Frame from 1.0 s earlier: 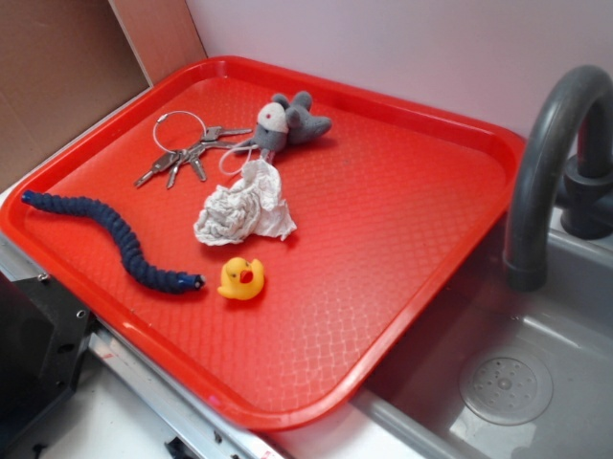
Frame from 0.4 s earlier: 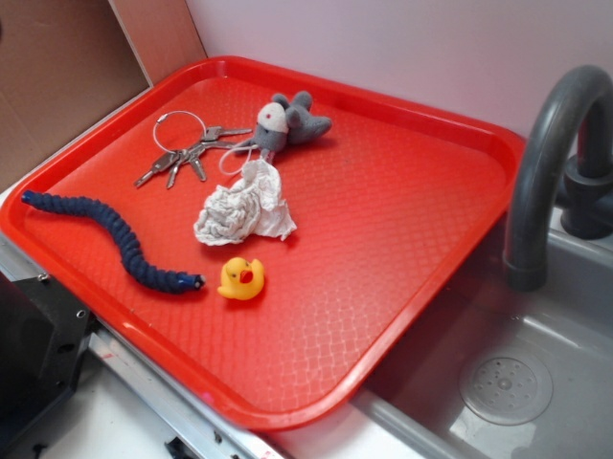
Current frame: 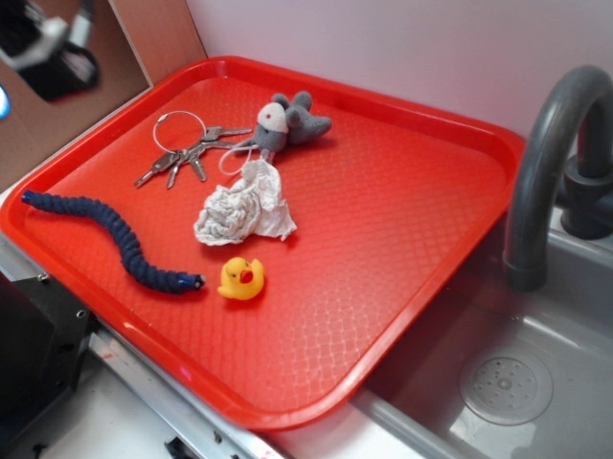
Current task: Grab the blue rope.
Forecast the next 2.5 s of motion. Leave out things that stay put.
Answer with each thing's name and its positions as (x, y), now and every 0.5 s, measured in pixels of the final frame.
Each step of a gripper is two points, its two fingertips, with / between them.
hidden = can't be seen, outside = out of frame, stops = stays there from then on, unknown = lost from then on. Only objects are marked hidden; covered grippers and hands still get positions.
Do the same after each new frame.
blue rope: (122, 233) (122, 233) (128, 227) (142, 212) (152, 201) (141, 210)
robot's right gripper: (11, 118)/(83, 96) (77, 209)/(149, 172) (104, 234)/(171, 201) (134, 234)/(194, 207) (147, 228)/(182, 212) (149, 185)/(176, 181)

